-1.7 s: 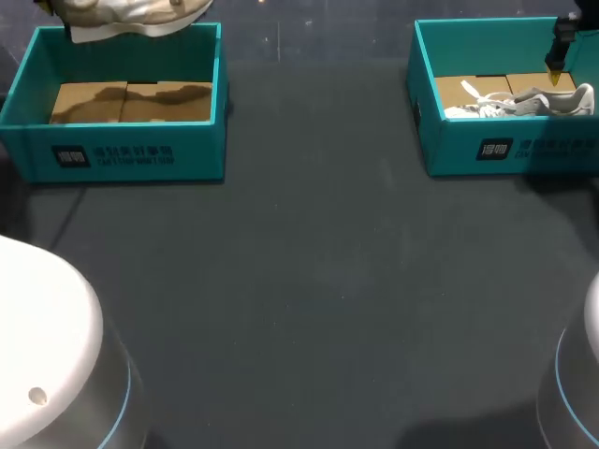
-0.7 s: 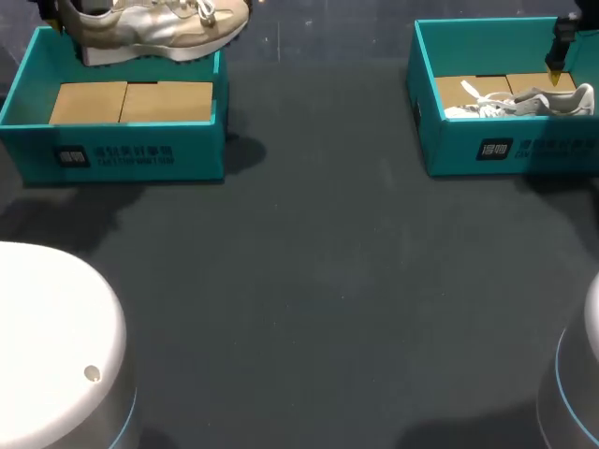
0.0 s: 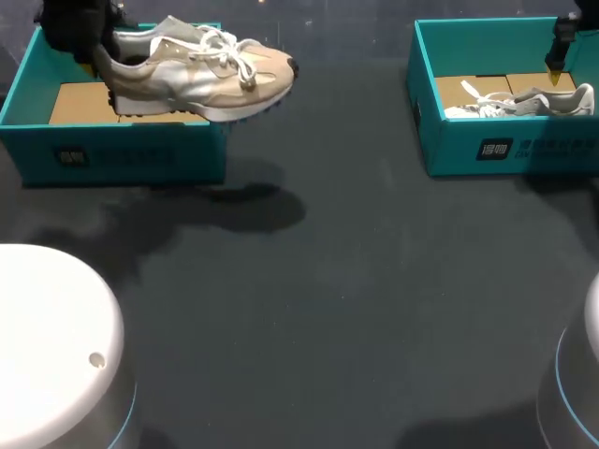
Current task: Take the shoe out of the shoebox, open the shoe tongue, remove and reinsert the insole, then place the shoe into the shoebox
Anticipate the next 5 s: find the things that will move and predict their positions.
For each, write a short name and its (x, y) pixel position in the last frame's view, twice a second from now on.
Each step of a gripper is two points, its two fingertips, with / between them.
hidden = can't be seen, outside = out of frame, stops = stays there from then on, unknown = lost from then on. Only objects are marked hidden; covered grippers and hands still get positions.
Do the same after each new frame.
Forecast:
beige sneaker with white laces: (194, 73) (251, 138) (279, 190) (312, 231) (328, 269) (345, 284) (353, 288) (355, 289) (354, 289) stops
robot's left gripper: (109, 77)/(98, 76) (161, 141)/(150, 139) (173, 164)/(162, 162) (219, 218)/(208, 216) (229, 242)/(219, 239) (257, 266)/(247, 264) (266, 273)/(257, 271) (267, 278)/(257, 276) (275, 281)/(253, 278) (298, 265)/(244, 261) (263, 224)/(206, 237)

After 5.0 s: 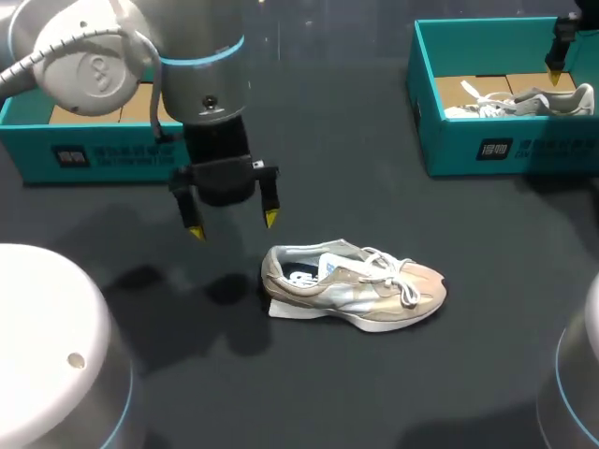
robot's left gripper: (263, 224)/(206, 237) (252, 215)/(201, 243) (241, 202)/(200, 240) (216, 222)/(186, 264) (205, 224)/(182, 269) (175, 249)/(165, 296) (173, 256)/(171, 303) (178, 261)/(175, 308) (194, 262)/(188, 308) (213, 260)/(209, 305) (233, 258)/(229, 303)

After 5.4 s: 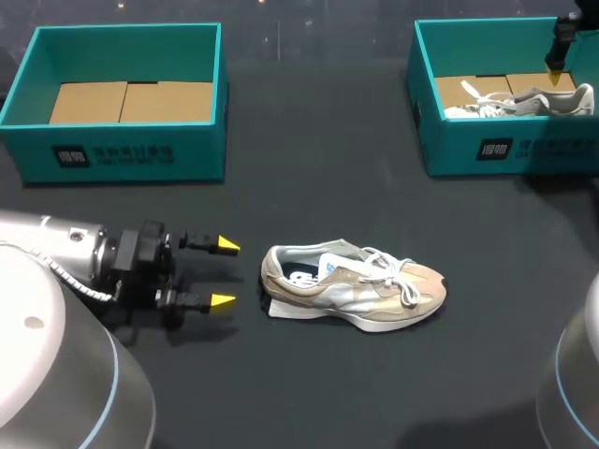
robot's left gripper: (237, 256)/(233, 300) (246, 254)/(242, 295) (260, 259)/(257, 299) (273, 262)/(270, 302) (283, 265)/(280, 305) (293, 267)/(290, 308) (302, 269)/(299, 309) (301, 270)/(299, 309) (297, 273)/(297, 312) stops

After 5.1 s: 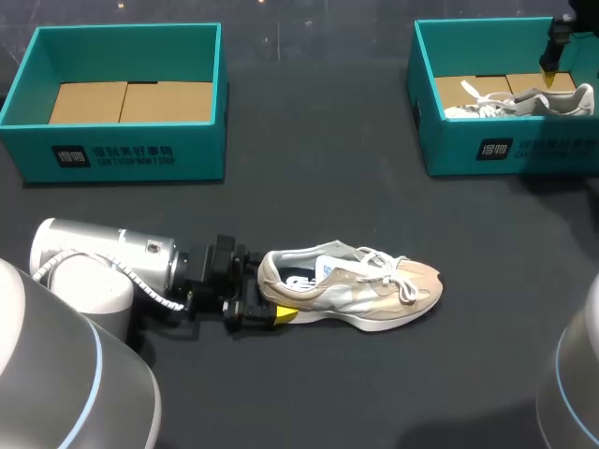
robot's right gripper: (547, 87)/(595, 82) (489, 119)/(540, 117) (424, 170)/(478, 169) (421, 178)/(474, 176) (357, 223)/(412, 221) (343, 230)/(398, 229) (318, 252)/(372, 251) (313, 265)/(366, 261) (311, 272)/(362, 264) (315, 281)/(364, 269) (330, 282)/(371, 268)

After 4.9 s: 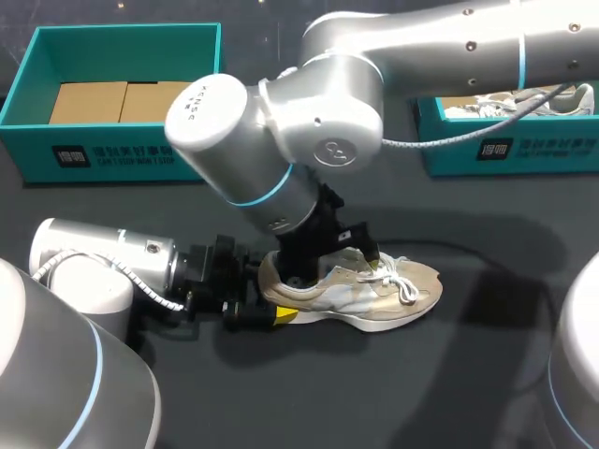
robot's right gripper: (326, 284)/(371, 269) (333, 280)/(365, 269) (349, 271)/(351, 271) (378, 268)/(380, 268) (398, 264)/(400, 264) (415, 268)/(418, 268) (410, 278)/(444, 277) (422, 271)/(456, 270) (419, 249)/(450, 243) (373, 227)/(400, 214) (342, 231)/(343, 230)

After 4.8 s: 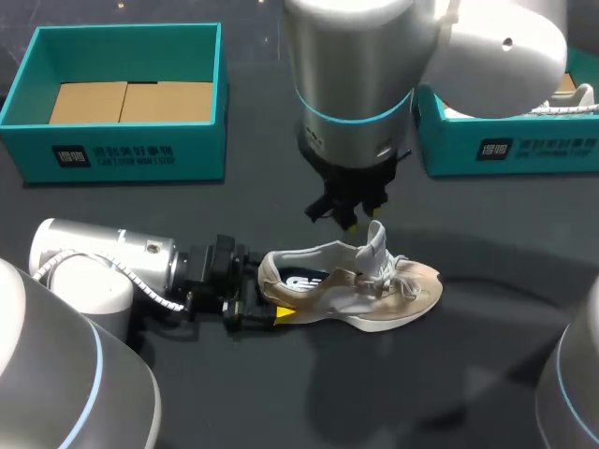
robot's right gripper: (350, 229)/(364, 219) (342, 239)/(342, 239) (313, 247)/(313, 246) (318, 253)/(318, 252) (317, 256)/(317, 256) (318, 267)/(318, 267) (329, 284)/(329, 284) (343, 279)/(343, 279) (349, 283)/(348, 274) (347, 293)/(346, 280) (349, 293)/(349, 291)

